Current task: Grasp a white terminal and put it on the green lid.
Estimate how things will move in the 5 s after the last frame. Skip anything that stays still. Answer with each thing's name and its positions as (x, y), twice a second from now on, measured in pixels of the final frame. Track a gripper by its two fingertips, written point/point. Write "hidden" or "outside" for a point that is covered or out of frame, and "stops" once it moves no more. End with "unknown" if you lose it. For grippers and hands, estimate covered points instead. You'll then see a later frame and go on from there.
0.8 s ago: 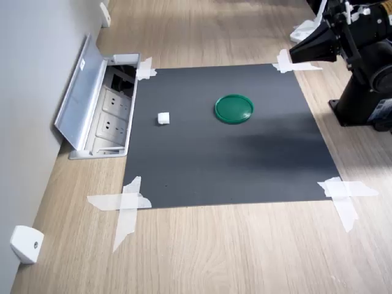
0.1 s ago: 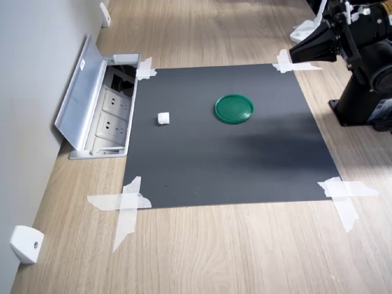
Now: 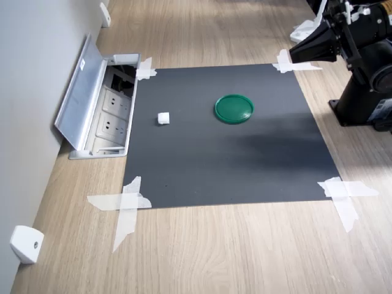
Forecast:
black robot gripper: (292, 61)/(290, 53) (283, 38)/(280, 29) (273, 24)/(268, 15) (250, 31)/(243, 23) (206, 45)/(197, 32) (171, 68)/(167, 50) (160, 97)/(160, 80) (161, 113)/(161, 97) (162, 122)/(162, 109) (162, 115)/(159, 103) (161, 97)/(153, 86)

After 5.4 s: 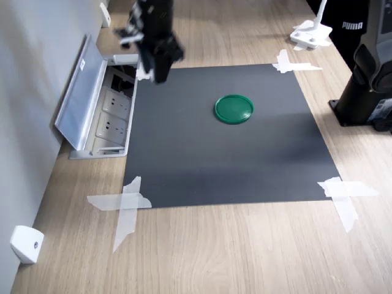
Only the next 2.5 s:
white terminal block: (157, 75) (202, 84) (236, 93) (234, 101) stops
black robot gripper: (160, 82)/(149, 72) (206, 91)/(194, 82) (241, 101)/(228, 92) (238, 108)/(225, 100) outside outside

